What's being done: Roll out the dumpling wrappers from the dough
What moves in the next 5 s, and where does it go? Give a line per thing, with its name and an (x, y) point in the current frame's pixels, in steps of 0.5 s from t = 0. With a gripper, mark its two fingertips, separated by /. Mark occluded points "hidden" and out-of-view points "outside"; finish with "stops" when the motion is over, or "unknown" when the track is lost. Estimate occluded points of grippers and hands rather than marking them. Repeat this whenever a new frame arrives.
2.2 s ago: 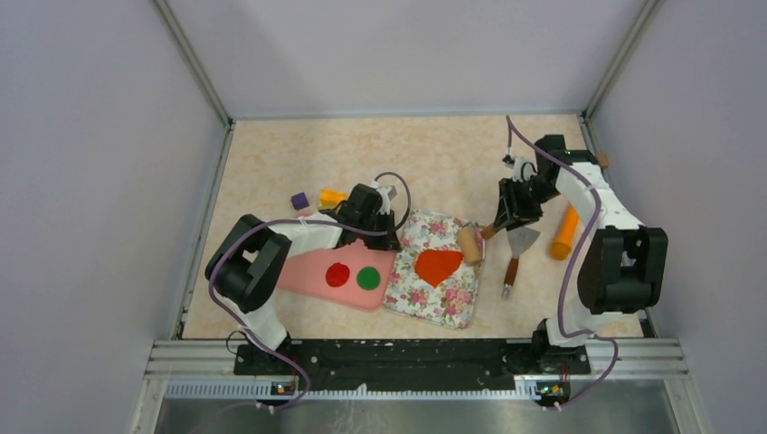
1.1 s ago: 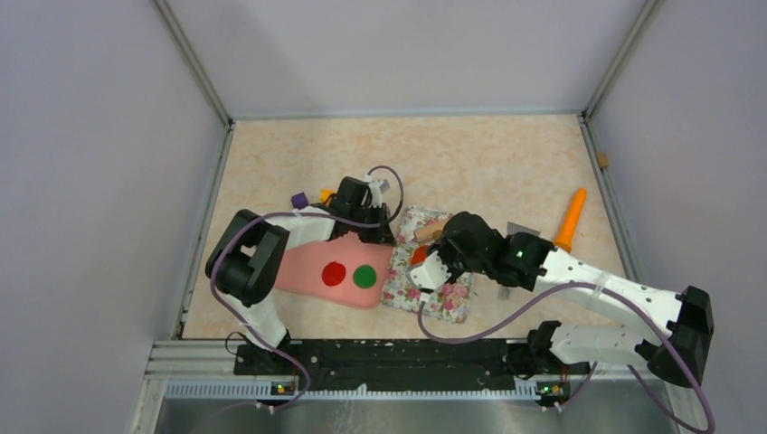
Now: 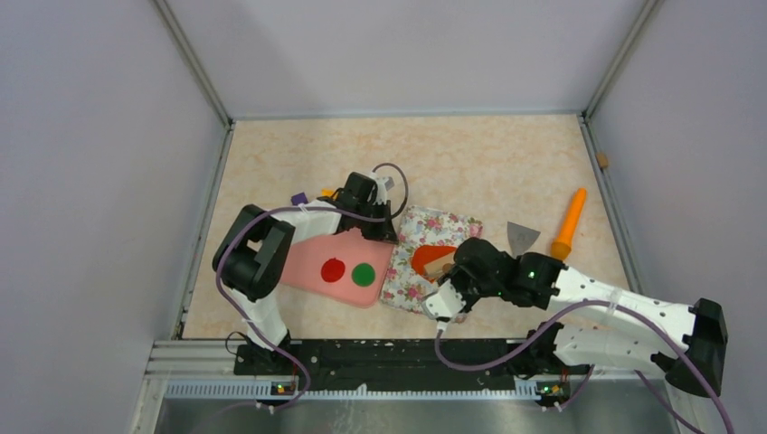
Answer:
wooden roller: (449, 278) (455, 293) (453, 262) (450, 240) (451, 237) (448, 235) (439, 233) (432, 234) (426, 237) (449, 236) (444, 245)
robot's right gripper: (459, 278)/(453, 268) (466, 292)/(459, 282) (462, 250)/(467, 240) (461, 231)/(469, 232) (465, 228)/(473, 229) (461, 225)/(468, 227) (448, 224)/(456, 224) (438, 224)/(446, 224) (430, 232)/(439, 230) (458, 228)/(465, 228) (458, 246)/(464, 246)

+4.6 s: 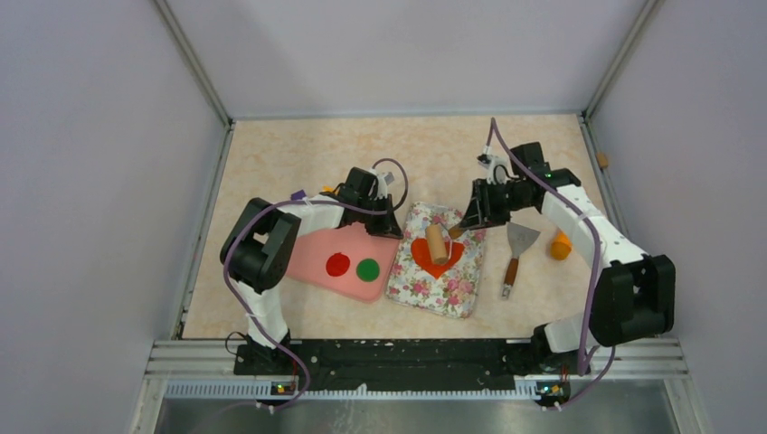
wooden roller: (451, 236) (443, 246) (436, 254) (430, 253) (442, 247) (453, 243) (462, 240) (471, 240) (485, 237) (514, 222) (475, 232)
floral tray: (436, 260) (436, 260) (436, 260) (435, 262) (443, 254) (446, 249) stops
robot's left gripper: (402, 237)/(402, 237) (403, 237)/(403, 237) (403, 237)/(403, 237) (403, 236)/(403, 236) (406, 233)/(406, 233) (406, 233)/(406, 233) (406, 233)/(406, 233) (406, 233)/(406, 233) (406, 233)/(406, 233) (400, 231)/(407, 231) (390, 224)/(401, 225)
robot's right gripper: (460, 228)/(467, 228) (456, 247)/(463, 247) (445, 245)/(451, 244) (438, 245)/(445, 244) (458, 239)/(465, 238) (469, 236)/(476, 234) (481, 236)/(489, 236) (491, 238)/(500, 238) (505, 235)/(516, 235) (520, 209)/(529, 207) (457, 226)/(457, 213)

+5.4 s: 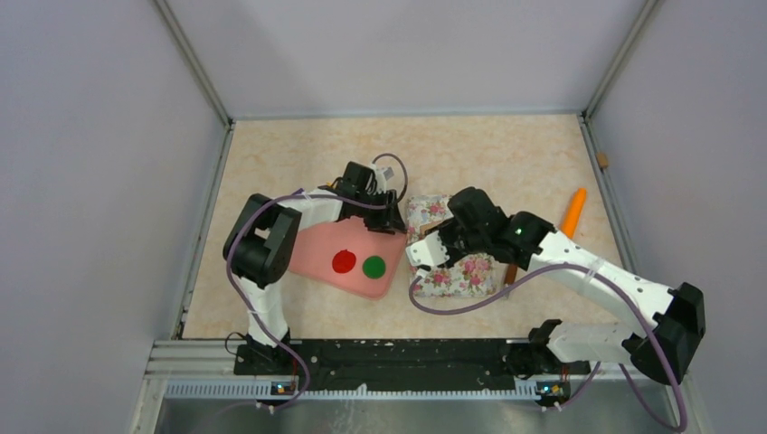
wooden roller: (442, 240) (434, 246) (433, 239) (431, 236) (434, 252) hidden hidden hidden hidden hidden (442, 270)
floral tray: (451, 246) (452, 246) (451, 245) (451, 245) (454, 250) (461, 264) stops
flat red-orange dough: (443, 245) (445, 245) (445, 245) (445, 245) hidden (451, 263) stops
robot's left gripper: (396, 231)/(406, 230) (410, 229)/(410, 229) (410, 228)/(410, 228) (407, 227)/(407, 227) (406, 226)/(406, 226) (406, 226)/(406, 226) (406, 226)/(406, 226) (401, 226)/(409, 224) (408, 243)/(420, 243) (415, 233)/(417, 233) (417, 232)/(417, 232)
robot's right gripper: (444, 239)/(440, 228) (437, 250)/(432, 240) (431, 243)/(427, 232) (431, 240)/(428, 230) (431, 261)/(427, 251) (442, 276)/(438, 265) (449, 252)/(449, 239) (450, 276)/(449, 264) (454, 276)/(452, 264) (446, 275)/(443, 264) (442, 275)/(439, 263)

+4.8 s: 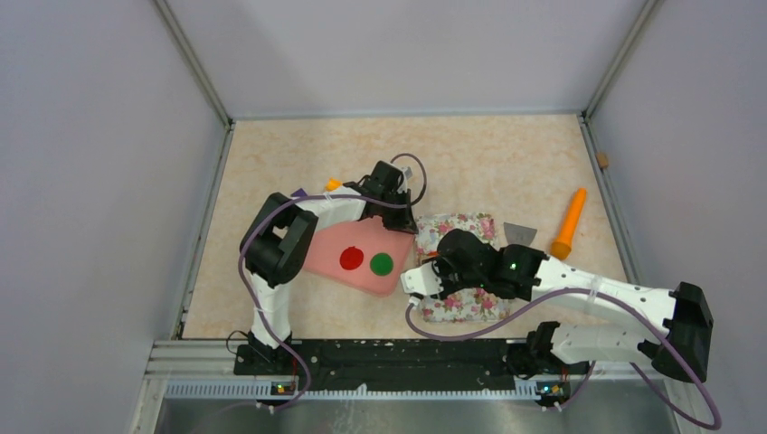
wooden roller: (442, 270) hidden hidden (470, 290) (490, 240) (478, 247) (463, 249) (459, 240) (467, 238) (466, 259) (452, 262)
robot's left gripper: (417, 232)/(417, 232) (417, 232)/(417, 232) (417, 232)/(417, 232) (412, 230)/(421, 230) (392, 192)/(403, 195) (382, 226)/(393, 230) (382, 226)/(392, 229) (370, 202)/(381, 203) (368, 203)/(378, 204) (364, 209)/(375, 210) (363, 208)/(374, 210)
robot's right gripper: (442, 272)/(439, 260) (443, 282)/(439, 271) (454, 301)/(449, 290) (477, 283)/(476, 271) (498, 229)/(505, 222) (488, 235)/(496, 233) (477, 235)/(484, 234) (460, 243)/(465, 241) (486, 227)/(493, 225) (481, 244)/(487, 242) (477, 217)/(482, 214)

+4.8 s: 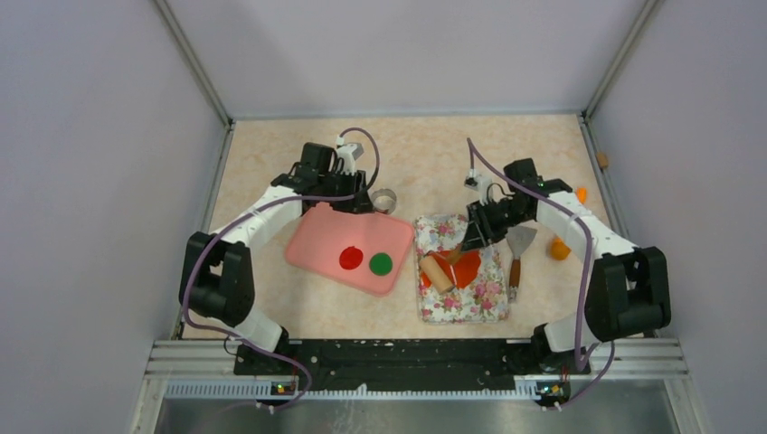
wooden roller: (449, 264) (456, 260) (463, 255) (481, 246) (496, 231) (478, 198) (463, 184) (468, 189) stops
robot's left gripper: (363, 208)/(374, 209) (363, 208)/(374, 210) (361, 204)/(372, 207) (361, 204)/(372, 206) (362, 202)/(373, 203) (356, 199)/(367, 202) (351, 198)/(363, 203) (348, 201)/(362, 207) (352, 186)/(366, 189) (366, 191)/(378, 193) (374, 193)/(374, 193)
robot's right gripper: (462, 248)/(468, 245) (484, 217)/(490, 214) (479, 239)/(484, 236) (494, 232)/(501, 230) (513, 222)/(521, 218) (497, 169)/(504, 169) (475, 176)/(480, 178) (483, 185)/(503, 188) (515, 167)/(544, 162) (519, 201)/(540, 196) (518, 214)/(539, 209)

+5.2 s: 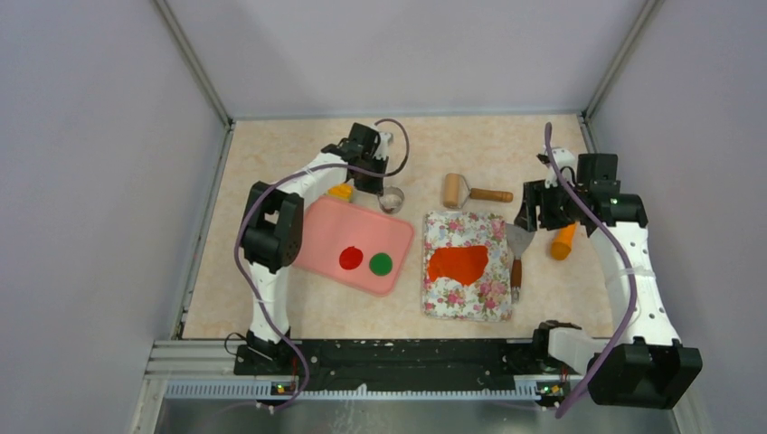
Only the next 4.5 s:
metal ring cutter: (391, 199) (445, 229) (453, 248) (458, 255) (460, 256) stops
robot's left gripper: (383, 194)/(383, 194) (439, 218)/(439, 218) (447, 238)/(447, 238) (452, 245)/(452, 245) (454, 245)/(454, 245) stops
robot's right gripper: (517, 221)/(537, 217) (503, 227)/(515, 228) (476, 238)/(485, 242) (469, 244)/(475, 247) (472, 253)/(474, 253) (474, 258)/(475, 259) stops

